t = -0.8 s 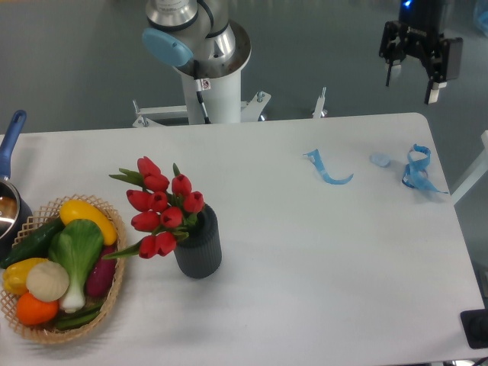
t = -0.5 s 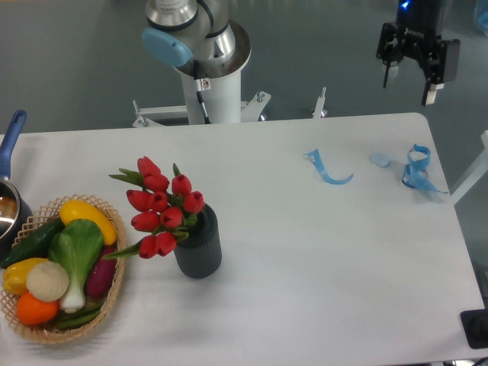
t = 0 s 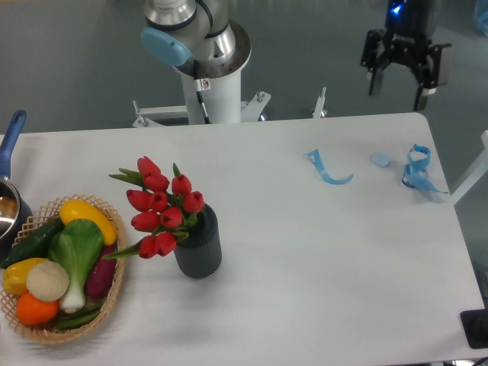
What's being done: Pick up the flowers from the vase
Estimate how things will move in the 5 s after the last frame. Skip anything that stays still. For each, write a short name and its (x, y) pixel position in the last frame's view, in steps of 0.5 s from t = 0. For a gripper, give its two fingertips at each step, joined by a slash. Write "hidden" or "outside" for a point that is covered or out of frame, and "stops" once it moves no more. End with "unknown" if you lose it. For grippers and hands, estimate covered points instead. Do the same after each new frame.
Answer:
red tulip bouquet: (166, 213) (166, 213) (166, 213) (166, 213) (166, 213) (166, 213) (166, 214) (165, 216) (165, 217) (167, 210) (171, 199)
gripper: (419, 107)/(377, 93) (382, 123)/(335, 110) (347, 145)/(299, 127) (295, 176)/(254, 151) (248, 196)/(214, 166) (209, 228)/(182, 194) (193, 233)/(168, 197) (181, 229)/(168, 210) (180, 227)/(171, 215) (180, 220)/(170, 208) (180, 211)/(168, 199)

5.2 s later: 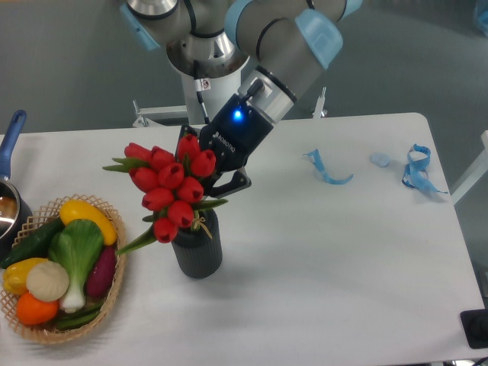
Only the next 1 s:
red tulip bouquet: (172, 194) (176, 162) (206, 122)
gripper: (185, 207)/(172, 194) (185, 182)/(170, 169) (205, 143)/(187, 130)

